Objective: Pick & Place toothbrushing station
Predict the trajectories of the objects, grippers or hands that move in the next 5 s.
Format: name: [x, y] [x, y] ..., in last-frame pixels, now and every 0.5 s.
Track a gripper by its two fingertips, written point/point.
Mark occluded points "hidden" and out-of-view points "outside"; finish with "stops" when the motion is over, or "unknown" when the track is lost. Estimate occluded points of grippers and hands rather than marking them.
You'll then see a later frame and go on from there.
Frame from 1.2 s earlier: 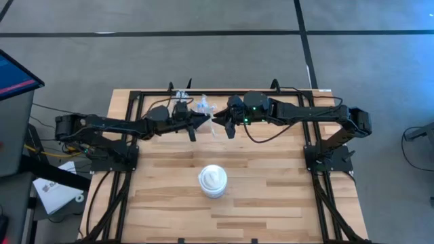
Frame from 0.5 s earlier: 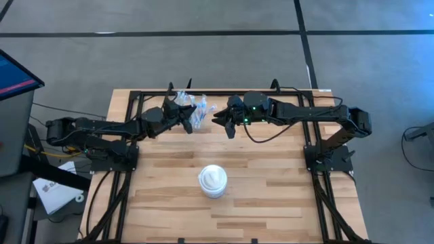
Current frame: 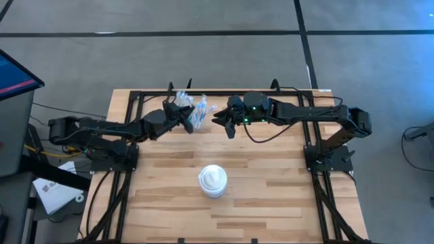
robot's left gripper: [193, 106]/[193, 106] [195, 107]/[196, 107] [198, 110]/[198, 111] [198, 113]/[199, 113] [199, 114]/[201, 115] [197, 112]/[201, 115] [192, 112]/[195, 116] [178, 123]/[180, 128] [170, 128]/[172, 132] [171, 138]/[172, 141] [173, 140]/[174, 144]
robot's right gripper: [212, 120]/[214, 116] [212, 120]/[214, 116] [212, 120]/[214, 116] [212, 120]/[214, 116] [212, 120]/[214, 116] [212, 120]/[214, 115] [220, 113]/[221, 108] [235, 118]/[237, 114] [258, 117]/[260, 114] [275, 121]/[276, 118] [276, 128]/[278, 126]

